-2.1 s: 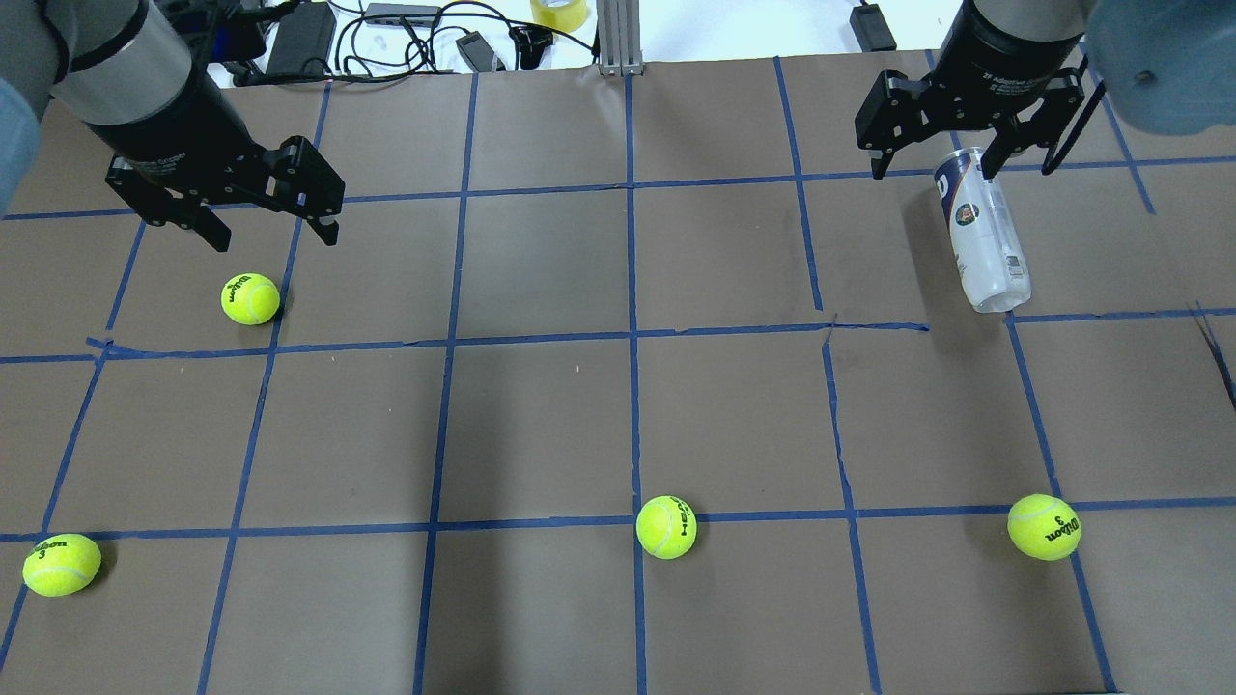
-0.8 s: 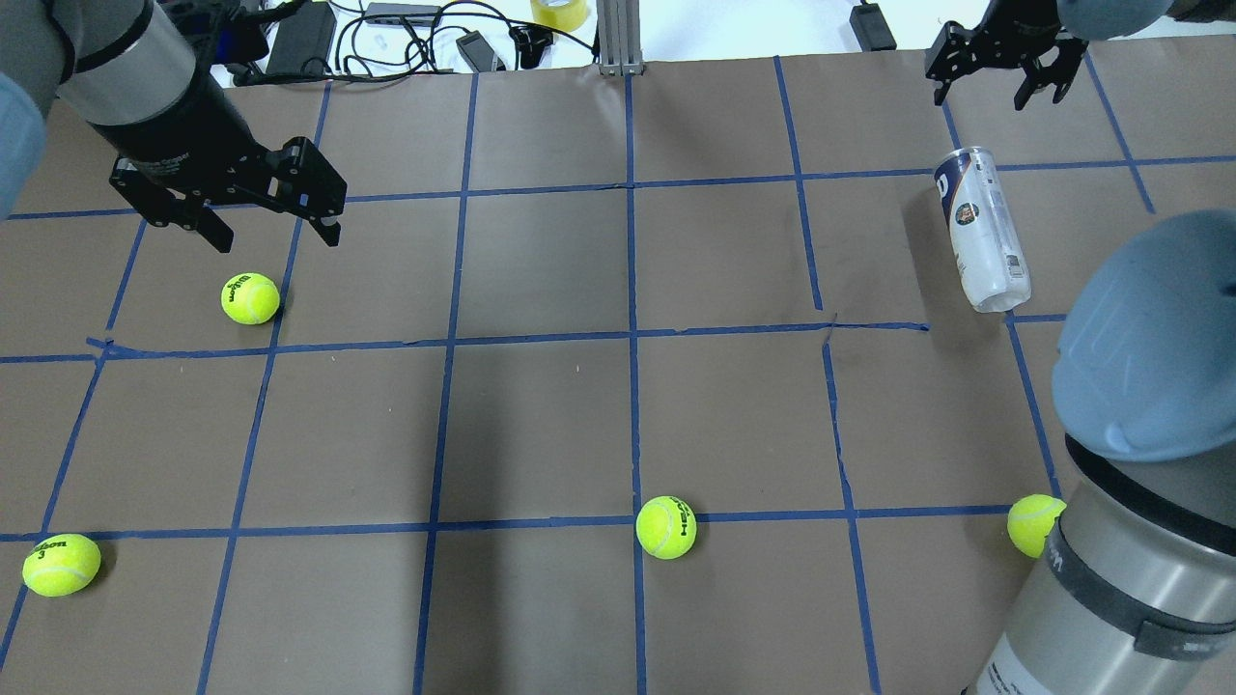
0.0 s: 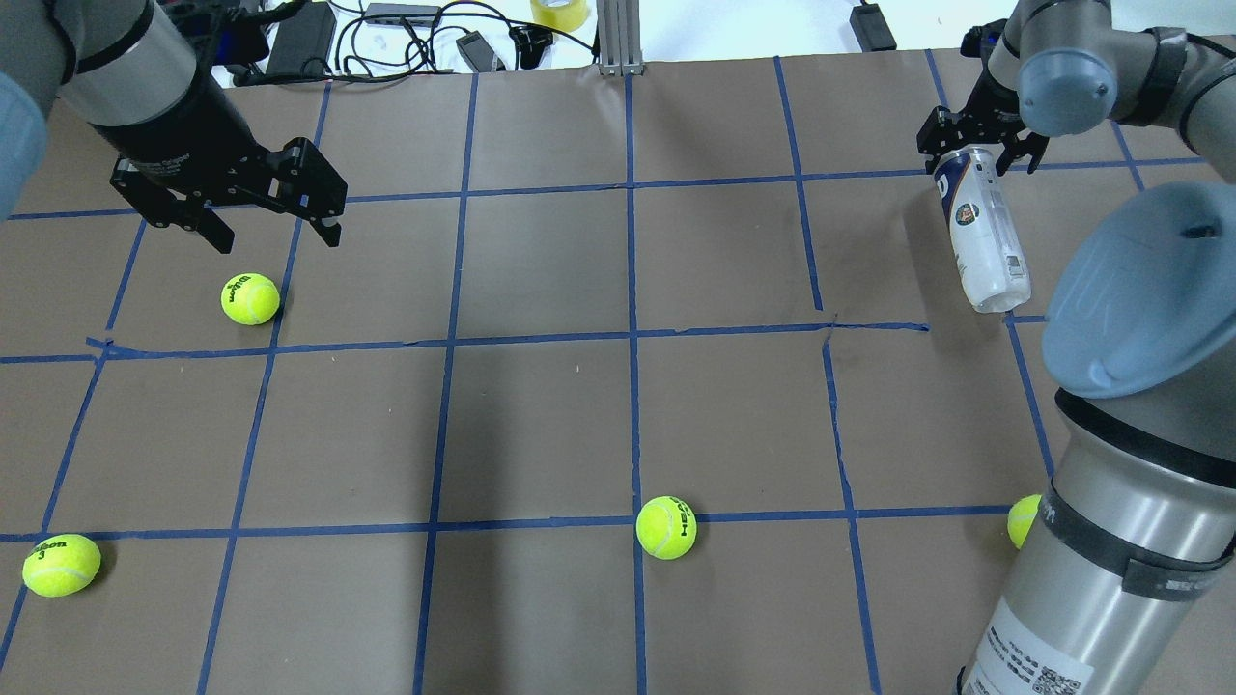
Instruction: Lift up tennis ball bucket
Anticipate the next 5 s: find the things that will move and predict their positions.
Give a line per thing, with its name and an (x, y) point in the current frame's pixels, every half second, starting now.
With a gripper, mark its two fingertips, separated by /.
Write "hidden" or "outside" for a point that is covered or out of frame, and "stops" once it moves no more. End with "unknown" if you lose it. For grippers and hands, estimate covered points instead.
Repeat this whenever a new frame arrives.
white and blue tennis ball can: (981, 230) (981, 227) (973, 214) (857, 231) (742, 248) (630, 266) (602, 290) (593, 301) stops
robot's left gripper: (235, 246)/(333, 239) (235, 246)/(333, 239) (235, 246)/(333, 239) (235, 246)/(333, 239) (232, 241)/(331, 234) (223, 232)/(322, 224) (189, 219)/(291, 208) (188, 218)/(290, 207) (190, 221)/(291, 209) (200, 230)/(298, 218) (292, 228)/(371, 209)
robot's right gripper: (932, 168)/(997, 170) (928, 177)/(989, 177) (918, 155)/(972, 152) (757, 163)/(806, 140) (605, 231)/(634, 185) (547, 289)/(556, 238) (523, 319)/(529, 267) (516, 329)/(522, 271) (551, 271)/(563, 205) (701, 194)/(733, 133) (825, 164)/(901, 122)

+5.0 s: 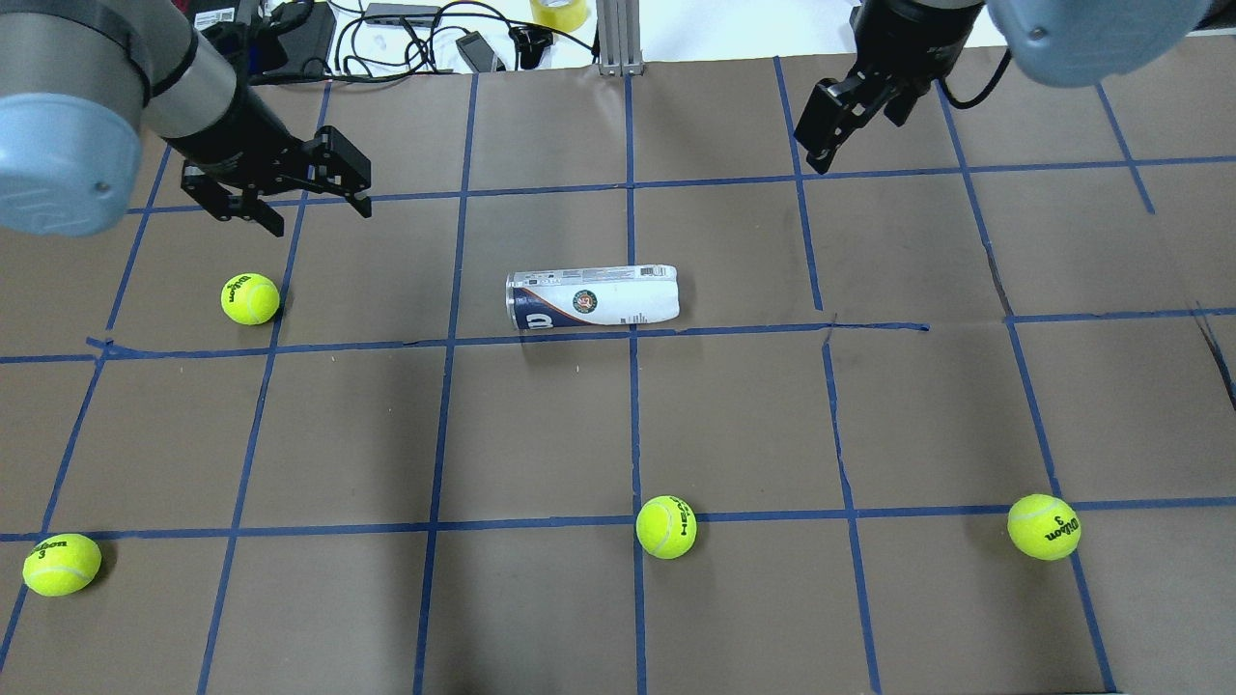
white and blue tennis ball can: (593, 297) (593, 297) (593, 297) (593, 297) (593, 297) (592, 296) (587, 290) (571, 278) (472, 217) (414, 170) (449, 178)
robot's left gripper: (281, 229)/(362, 211) (381, 232)/(443, 210) (447, 245)/(500, 223) (485, 270)/(535, 248) (503, 289)/(554, 265) (508, 302)/(560, 276) (531, 302)/(565, 282) (530, 268)/(538, 264) (465, 169)/(471, 166) (415, 121)/(420, 120) (467, 130)/(471, 130)
robot's right gripper: (816, 166)/(888, 122) (858, 158)/(962, 137) (860, 158)/(967, 143) (891, 153)/(1001, 140) (897, 138)/(1008, 131) (900, 122)/(1013, 115) (913, 124)/(1028, 114) (913, 132)/(1028, 122) (911, 126)/(1026, 118) (929, 131)/(1002, 126) (955, 136)/(972, 135)

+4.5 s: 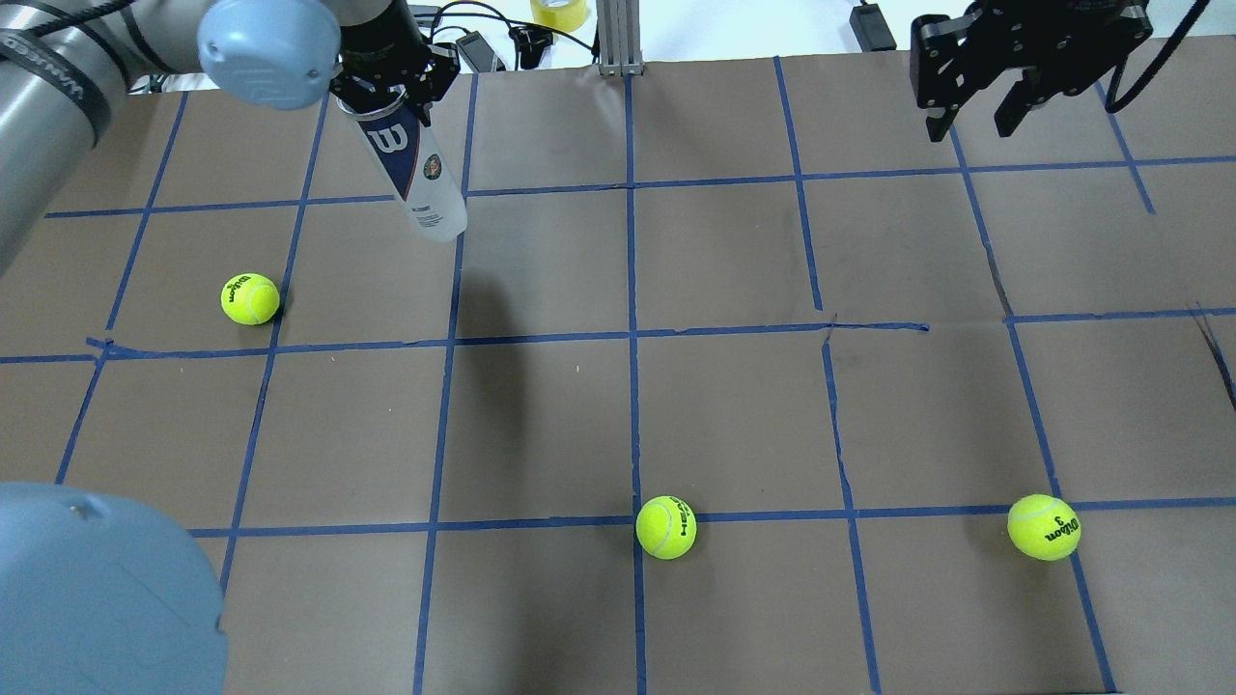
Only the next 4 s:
white and blue tennis ball can: (409, 166) (452, 179) (495, 193) (521, 204) stops
robot's left gripper: (418, 121)/(423, 120) (471, 133)/(476, 133) (517, 156)/(522, 157) (536, 173)/(541, 173) (535, 178)/(562, 180) (497, 147)/(576, 150) (386, 122)/(481, 116) (230, 155)/(331, 137) (200, 206)/(305, 189)
robot's right gripper: (933, 132)/(999, 127) (955, 137)/(972, 135) (952, 134)/(971, 132) (908, 125)/(1016, 120) (897, 123)/(1013, 121) stops

